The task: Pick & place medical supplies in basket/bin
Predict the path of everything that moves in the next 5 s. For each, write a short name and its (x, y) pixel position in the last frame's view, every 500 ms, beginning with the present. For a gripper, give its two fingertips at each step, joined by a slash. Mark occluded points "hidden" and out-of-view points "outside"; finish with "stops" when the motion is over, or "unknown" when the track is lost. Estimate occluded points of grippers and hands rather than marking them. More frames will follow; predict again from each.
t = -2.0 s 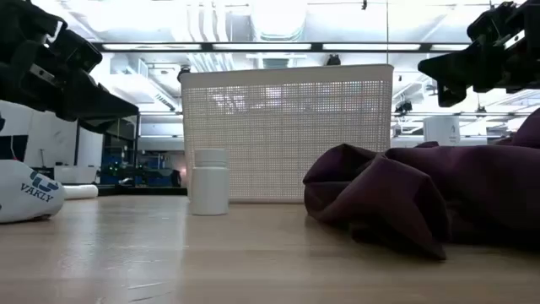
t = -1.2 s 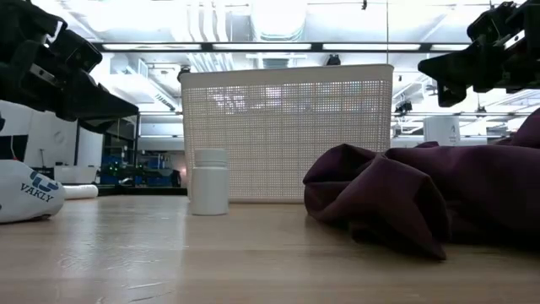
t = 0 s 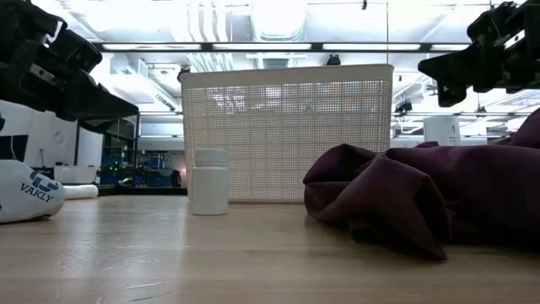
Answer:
left gripper: (138, 112)/(138, 109) (138, 112)/(139, 109) (140, 106)/(142, 103) (147, 73)/(149, 71) (154, 40)/(156, 38) (126, 29)/(129, 29) outside outside outside outside outside
right gripper: (418, 65)/(419, 69) (417, 64)/(419, 68) (414, 63)/(415, 68) (412, 68)/(413, 72) (410, 73)/(411, 77) (408, 76)/(409, 80) stops

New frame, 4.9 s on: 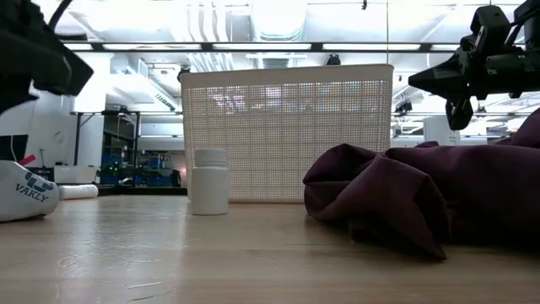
white Vakly packet: (21, 193) (25, 194) (25, 195) (47, 131) (143, 17) (214, 20) hidden hidden hidden hidden hidden
left gripper: outside outside outside (0, 114)/(4, 118) outside outside outside outside (245, 148)/(255, 148) (257, 128)/(272, 127) (248, 122)/(293, 114)

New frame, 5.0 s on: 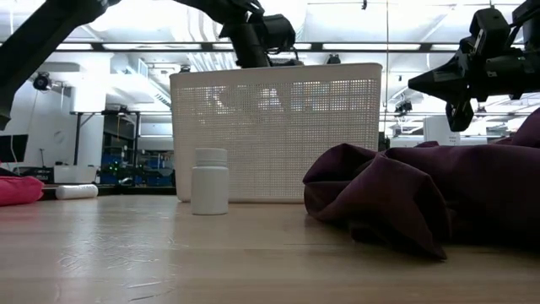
white pill bottle: (210, 182) (210, 182) (210, 182) (210, 182) (210, 182) (210, 182) (210, 182) (210, 182) (240, 152) (305, 40) hidden
left gripper: (248, 122)/(293, 114) (252, 101)/(284, 91) (276, 63)/(291, 48) (252, 74)/(257, 73) (225, 114)/(228, 119) (213, 137)/(209, 142) (207, 157)/(202, 163) (212, 173)/(211, 179) (244, 147)/(247, 149) (299, 46)/(309, 41) (265, 86)/(275, 82)

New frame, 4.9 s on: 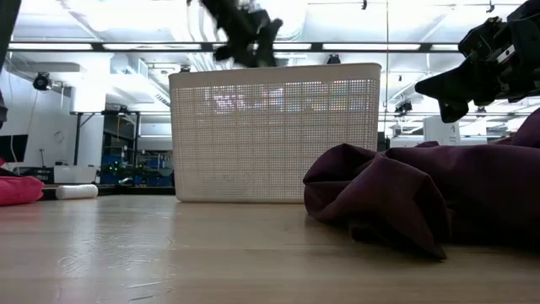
red first aid pouch: (17, 191) (17, 191) (17, 191) (17, 191) (17, 191) (17, 191) (17, 191) (17, 191) (17, 191) (25, 186) (36, 180)
left gripper: (268, 81)/(278, 78) (252, 105)/(265, 101) (240, 118)/(256, 113) (230, 91)/(249, 80) (169, 66)/(188, 56) (91, 98)/(118, 102) (7, 145)/(37, 157) (13, 161)/(39, 175) (3, 168)/(8, 192) (10, 168)/(12, 189) (23, 166)/(28, 181)

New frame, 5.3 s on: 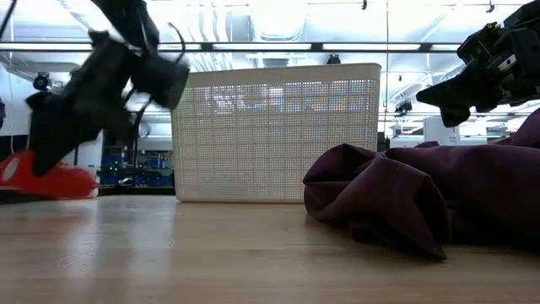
white gauze roll: (77, 192) (77, 192) (77, 192) (77, 192) (77, 192) (77, 192) (77, 192) (77, 192) (79, 192) (86, 193) (84, 175)
left gripper: (30, 165)/(37, 176) (111, 132)/(122, 133) (191, 99)/(207, 89) (240, 70)/(261, 56) (164, 72)/(190, 71) (110, 113)/(134, 122) (78, 151)/(103, 161) (65, 176)/(90, 188) (69, 188)/(89, 200) (80, 191)/(91, 200) (78, 171)/(85, 181)

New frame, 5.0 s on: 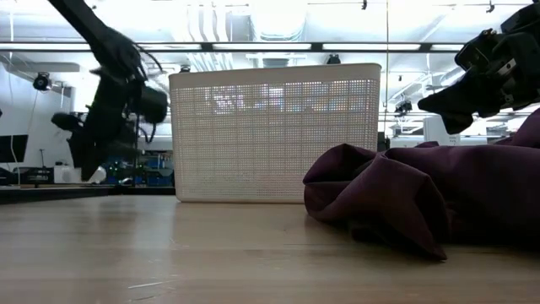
white gauze roll: (84, 175) (148, 71) (217, 2) (283, 42) hidden hidden hidden hidden hidden hidden hidden
left gripper: (78, 171)/(85, 181) (147, 74)/(154, 71) (212, 5)/(218, 0) (279, 47)/(289, 40) (298, 43)/(305, 25) outside (182, 14)/(188, 6) (138, 23)/(141, 19) (129, 39)/(132, 36) (133, 70)/(136, 67) (137, 90)/(139, 87)
right gripper: (418, 102)/(418, 106) (418, 103)/(418, 107) (418, 104)/(418, 108) (418, 104)/(418, 108) (418, 105)/(418, 109) (415, 96)/(417, 101) (415, 96)/(417, 100) (417, 86)/(418, 91) (421, 54)/(422, 59) (425, 59)/(426, 64) (424, 64)/(426, 68)

